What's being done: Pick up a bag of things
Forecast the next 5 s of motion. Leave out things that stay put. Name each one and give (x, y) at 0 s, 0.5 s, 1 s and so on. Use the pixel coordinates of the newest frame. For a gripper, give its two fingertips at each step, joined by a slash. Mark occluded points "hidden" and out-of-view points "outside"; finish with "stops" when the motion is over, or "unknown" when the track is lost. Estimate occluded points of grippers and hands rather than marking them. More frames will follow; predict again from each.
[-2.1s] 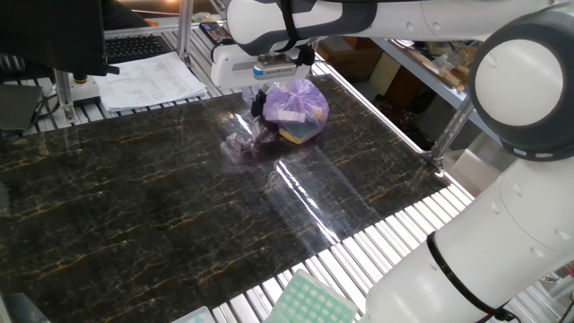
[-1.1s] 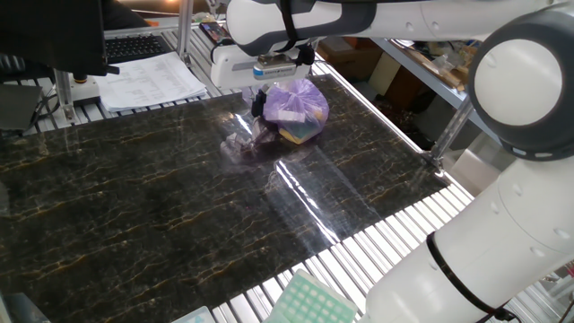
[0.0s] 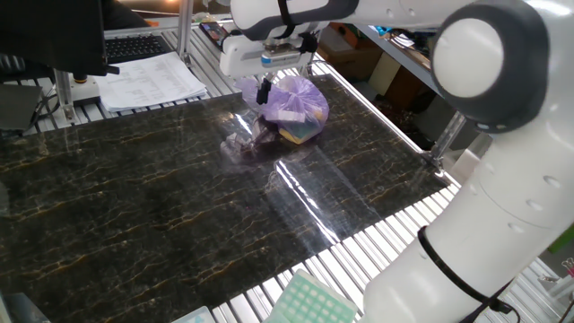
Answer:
gripper: (261, 104)/(261, 104) (264, 99)/(264, 99) (263, 99)/(263, 99) (263, 99)/(263, 99) (262, 96)/(262, 96) (259, 85)/(259, 85) (267, 69)/(267, 69) (267, 66)/(267, 66) stops

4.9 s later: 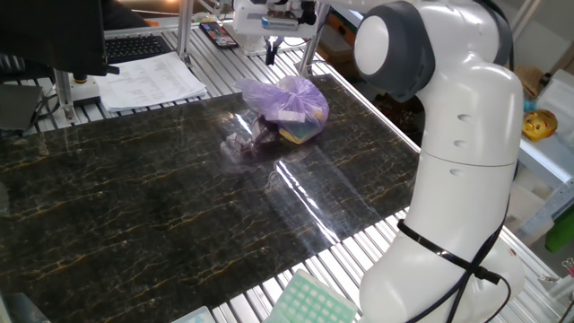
gripper: (270, 64)/(270, 64) (276, 58)/(276, 58) (281, 51)/(281, 51) (281, 56)/(281, 56) (281, 62)/(281, 62) (283, 70)/(283, 70) (283, 70)/(283, 70) (283, 70)/(283, 70) (298, 71)/(269, 69) (300, 73)/(271, 69) (301, 78)/(272, 74)

